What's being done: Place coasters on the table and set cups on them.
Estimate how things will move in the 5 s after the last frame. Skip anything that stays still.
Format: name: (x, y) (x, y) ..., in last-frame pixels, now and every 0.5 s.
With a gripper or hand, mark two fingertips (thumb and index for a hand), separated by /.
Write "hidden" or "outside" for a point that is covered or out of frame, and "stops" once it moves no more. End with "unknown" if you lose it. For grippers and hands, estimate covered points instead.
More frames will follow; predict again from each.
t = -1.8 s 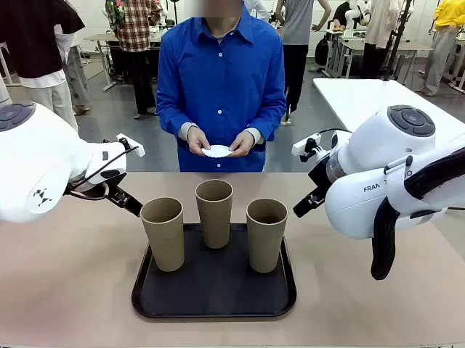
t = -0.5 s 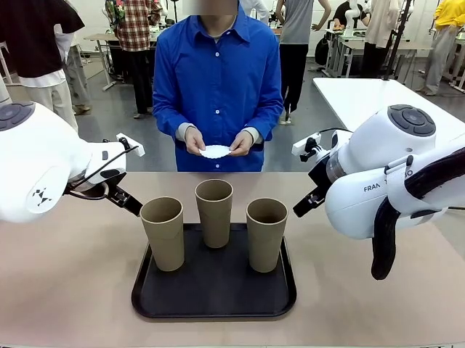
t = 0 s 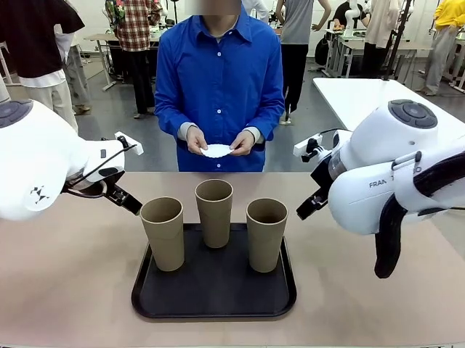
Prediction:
white scalloped paper coaster: (217, 150) (219, 149) (217, 144) (217, 141) (217, 142) (217, 142) (217, 143) (217, 143) (218, 144) (221, 144) (222, 159)
white scalloped paper coaster: (217, 151) (219, 150) (216, 145) (214, 142) (214, 142) (214, 143) (214, 144) (214, 144) (214, 144) (215, 144) (214, 140)
hand on the left: (206, 149)/(204, 154) (208, 146)/(209, 153) (205, 142)/(208, 148) (203, 139)/(208, 145) (203, 138)/(209, 145) (203, 139)/(207, 146) (202, 140)/(206, 146) (204, 140)/(207, 146) (206, 141)/(208, 147) (206, 141)/(210, 146) (205, 138)/(210, 143)
hand on the right: (231, 148)/(231, 154) (232, 148)/(232, 154) (230, 143)/(230, 148) (229, 140)/(228, 144) (227, 138)/(227, 143) (230, 142)/(229, 146) (229, 141)/(227, 147) (228, 143)/(227, 148) (229, 144)/(227, 149) (234, 142)/(230, 148) (236, 159)/(230, 165)
robot's left gripper: (139, 212)/(115, 197) (105, 201)/(80, 185) (62, 218)/(40, 200) (62, 218)/(40, 200) (70, 213)/(58, 210) (13, 165)/(39, 193) outside/(11, 193) outside/(2, 202) outside stops
robot's right gripper: (325, 199)/(301, 215) (359, 192)/(332, 212) (364, 210)/(335, 230) (365, 210)/(336, 230) (369, 211)/(339, 218) (420, 211)/(409, 184) (458, 232)/(452, 201) outside outside stops

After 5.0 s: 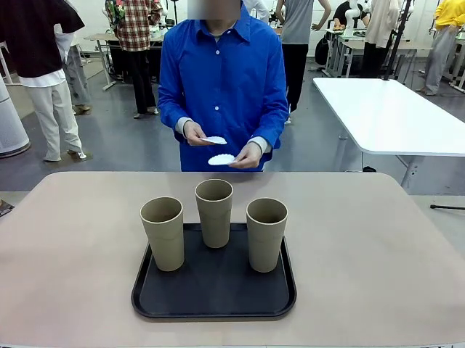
white scalloped paper coaster: (222, 159) (223, 182) (224, 195) stops
white scalloped paper coaster: (214, 140) (211, 140) (210, 142) (209, 143) (207, 145) (213, 145) (224, 146) stops
hand on the left: (205, 138)/(210, 143) (203, 138)/(206, 143) (202, 140)/(205, 145) (200, 141)/(203, 147) (199, 143)/(201, 148) (206, 144)/(208, 149) (216, 145)/(216, 150) (219, 146)/(220, 151) (217, 147)/(216, 153) stops
hand on the right: (236, 159)/(230, 165) (235, 176)/(234, 183) (229, 165)/(229, 175) (218, 142)/(216, 151) (215, 143)/(214, 150) (220, 144)/(221, 150) (231, 146)/(232, 151) stops
robot's left gripper: outside outside outside outside outside outside outside (31, 191)/(33, 207) (81, 233)/(86, 218) (91, 242)/(98, 222) (89, 239)/(96, 220)

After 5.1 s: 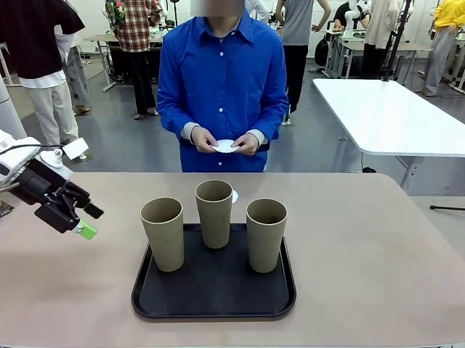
robot's left gripper: (93, 236)/(101, 217) (101, 231)/(121, 208) (98, 234)/(117, 210) (118, 243)/(133, 218) (131, 244)/(144, 219) (131, 244)/(144, 220) (135, 251)/(148, 226) (143, 252)/(157, 228) (150, 255)/(164, 231) (158, 259)/(172, 235) (165, 261)/(179, 236)

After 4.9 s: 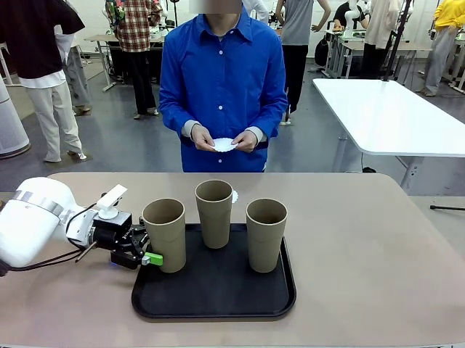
tall beige cup: (166, 235) (168, 233) (168, 233) (160, 225) (146, 188) (138, 158) (144, 140) (168, 130) (202, 139) (217, 148) (218, 152)
robot's left gripper: (163, 261)/(177, 236) (171, 255)/(184, 231) (174, 254)/(185, 233) (166, 258)/(179, 235) (147, 203)/(159, 182) (145, 177)/(156, 158) (147, 175)/(158, 156) (175, 140)/(180, 127) (213, 154)/(218, 142) (223, 165)/(227, 153) (223, 165)/(228, 153)

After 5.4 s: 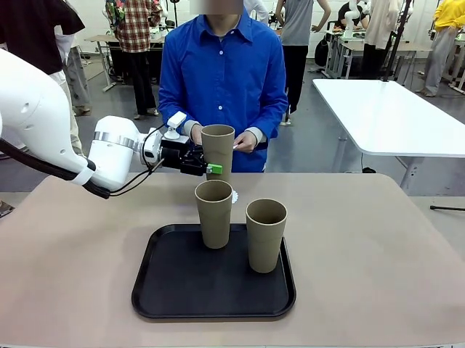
tall beige cup: (218, 155) (221, 160) (221, 163) (220, 168) (222, 171) stops
robot's left gripper: (223, 170)/(228, 158) (227, 177)/(232, 165) (227, 178)/(233, 166) (226, 182)/(230, 170) (227, 186)/(231, 174) (227, 189)/(232, 176) (228, 188)/(232, 175) (227, 188)/(232, 174) (226, 188)/(232, 174) stops

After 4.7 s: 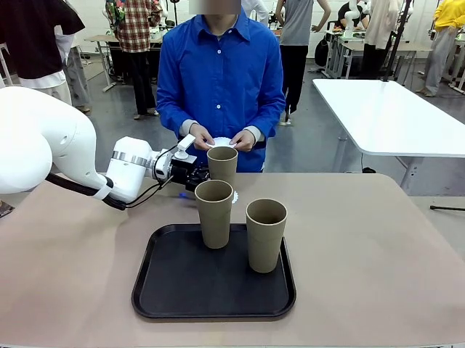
robot's left gripper: (224, 190)/(230, 176) (222, 187)/(228, 173) (215, 185)/(223, 172) (202, 180)/(210, 167) (174, 169)/(179, 155) (144, 166)/(144, 150) (127, 166)/(123, 151) (127, 170)/(122, 154) (127, 170)/(122, 154) (127, 170)/(122, 154) (92, 167)/(75, 153)

